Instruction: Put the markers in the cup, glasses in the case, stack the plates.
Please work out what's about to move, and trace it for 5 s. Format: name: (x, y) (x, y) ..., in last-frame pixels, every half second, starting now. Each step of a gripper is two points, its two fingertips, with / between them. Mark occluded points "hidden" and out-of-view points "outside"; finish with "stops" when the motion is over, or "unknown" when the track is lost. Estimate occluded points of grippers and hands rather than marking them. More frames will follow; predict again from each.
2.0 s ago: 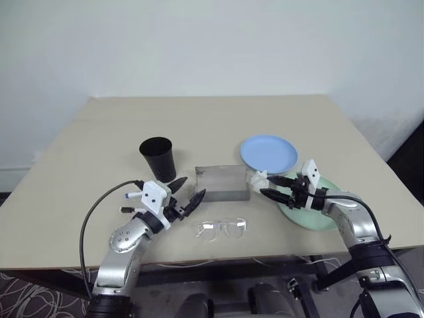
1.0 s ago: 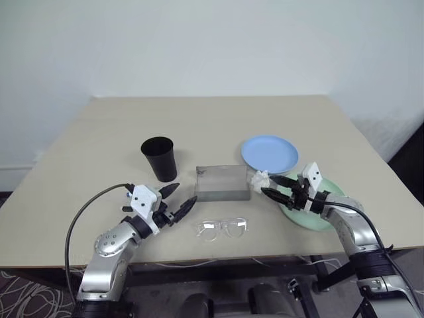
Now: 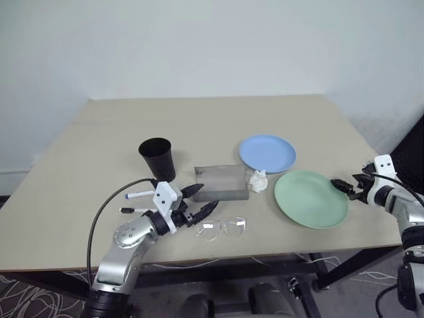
green plate: (313, 200) (313, 200) (309, 197) (299, 182) (287, 156) (277, 149) (272, 153) (268, 152) stops
crumpled white tissue: (259, 182) (259, 182) (259, 182) (259, 182) (259, 182) (259, 182) (259, 182) (259, 182) (259, 182) (260, 172) (267, 166)
right gripper: (352, 175)/(331, 180) (342, 182)/(323, 185) (332, 183)/(326, 184) (323, 170)/(319, 171) (313, 146)/(309, 148) (306, 133)/(300, 135) (296, 139)/(284, 143) (267, 173)/(260, 184) (263, 172)/(255, 181) (264, 164)/(260, 167) (266, 161)/(260, 168)

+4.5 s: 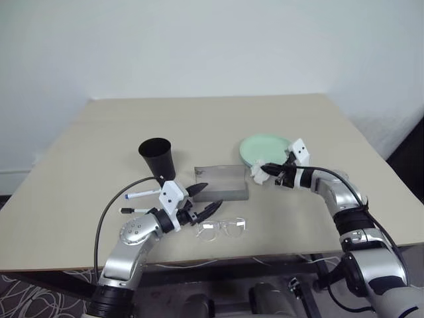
crumpled white tissue: (260, 172) (267, 166) (273, 161) stops
clear glasses: (221, 229) (221, 229) (221, 229) (221, 228) (221, 228) (221, 227) (222, 227) (223, 182) (221, 178) (221, 182) (221, 187)
left gripper: (209, 183)/(223, 199) (212, 187)/(222, 206) (215, 191)/(222, 212) (220, 198)/(223, 219) (222, 208)/(224, 223) (225, 218)/(224, 226) (224, 220)/(223, 225) (224, 176)/(223, 179) (221, 172)/(220, 175) (224, 178)/(223, 182) (224, 181)/(223, 189)
right gripper: (264, 164)/(260, 167) (266, 161)/(260, 168) (268, 158)/(260, 168) (266, 160)/(258, 172) (266, 163)/(258, 174) (266, 165)/(257, 176) (266, 165)/(257, 176) (269, 162)/(259, 173) stops

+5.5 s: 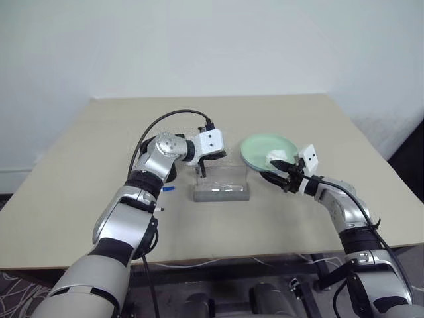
black-capped marker: (142, 210) (142, 210) (142, 210) (142, 210) (142, 210) (142, 210) (143, 210) (152, 196) (183, 133) (174, 133) (166, 134)
left gripper: (226, 152)/(226, 156) (219, 163)/(219, 166) (217, 181)/(217, 184) (194, 196)/(193, 200) (158, 198)/(156, 207) (147, 202)/(143, 217) (150, 207)/(146, 219) (157, 193)/(156, 198) (185, 129)/(186, 133) (174, 126)/(178, 130) (163, 123)/(169, 127)
right gripper: (270, 162)/(258, 172) (276, 142)/(265, 153) (270, 152)/(261, 164) (259, 163)/(251, 176) (252, 169)/(244, 182) (249, 170)/(241, 183) (249, 171)/(242, 184) (250, 171)/(242, 184) (249, 166)/(241, 179) (248, 163)/(240, 177) (246, 160)/(239, 174)

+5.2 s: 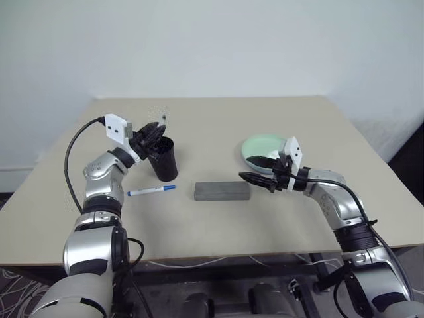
blue-capped marker: (150, 191) (150, 191) (150, 191) (150, 191) (150, 193) (150, 194) (150, 196) (166, 176) (174, 126) (157, 111) (163, 138)
left gripper: (159, 122)/(166, 125) (149, 134)/(159, 143) (140, 151)/(146, 163) (131, 168)/(133, 184) (137, 180)/(139, 193) (142, 187)/(144, 196) (147, 194)/(148, 199) (162, 176)/(164, 181) (171, 129)/(174, 134) (154, 114)/(160, 117) (153, 118)/(166, 123)

